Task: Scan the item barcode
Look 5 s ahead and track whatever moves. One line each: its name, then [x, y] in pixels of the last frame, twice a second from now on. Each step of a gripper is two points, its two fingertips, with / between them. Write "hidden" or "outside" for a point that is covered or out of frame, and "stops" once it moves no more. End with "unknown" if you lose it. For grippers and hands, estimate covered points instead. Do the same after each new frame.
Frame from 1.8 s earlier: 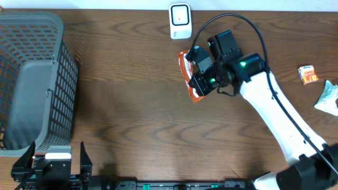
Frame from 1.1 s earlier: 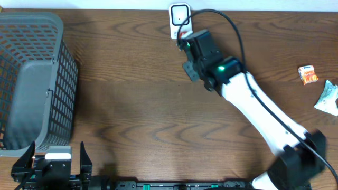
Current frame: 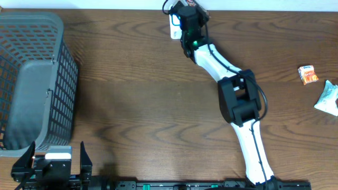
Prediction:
red snack bar: [194, 7] [187, 18] [190, 20] [205, 7] hidden hidden [310, 82] [300, 74] [311, 80] [314, 85] [314, 85]
small orange packet: [308, 74] [308, 74] [308, 74] [308, 74] hidden hidden [308, 74] hidden hidden [326, 84] [326, 84]
robot's right gripper: [199, 9]/[199, 9] [194, 20]/[194, 20] [196, 21]/[196, 21] [220, 4]/[220, 4] [280, 42]/[280, 42] [311, 91]/[311, 91] [300, 81]/[300, 81] [295, 78]/[295, 78] [309, 87]/[309, 87] [297, 73]/[321, 85] [313, 21]/outside

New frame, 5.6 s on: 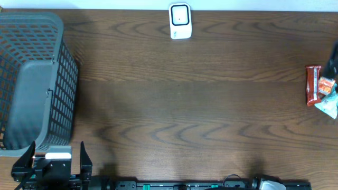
robot's left gripper: [36, 142]/[80, 143] [36, 142]/[80, 143] [36, 142]/[80, 143] [36, 142]/[80, 143] [37, 142]/[80, 143] [36, 142]/[80, 143] [36, 142]/[80, 143] [36, 142]/[80, 143] [36, 142]/[80, 143] [38, 143]/[81, 144] [54, 134]/[93, 139]
robot's right gripper: outside outside [336, 149]/outside [311, 115]/outside [284, 97]/[317, 104] [268, 100]/[298, 104] [254, 103]/[282, 107] [250, 106]/[277, 109] stops

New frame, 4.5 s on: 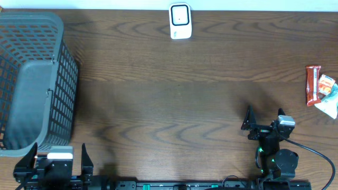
robot's left gripper: [38, 143]/[82, 145] [55, 133]/[94, 137] [82, 115]/[114, 124] [95, 111]/[124, 121] [98, 107]/[126, 117] [97, 104]/[125, 113] [97, 104]/[125, 113] [98, 104]/[125, 113] [90, 107]/[118, 109] [81, 111]/[108, 106] [81, 111]/[108, 106]

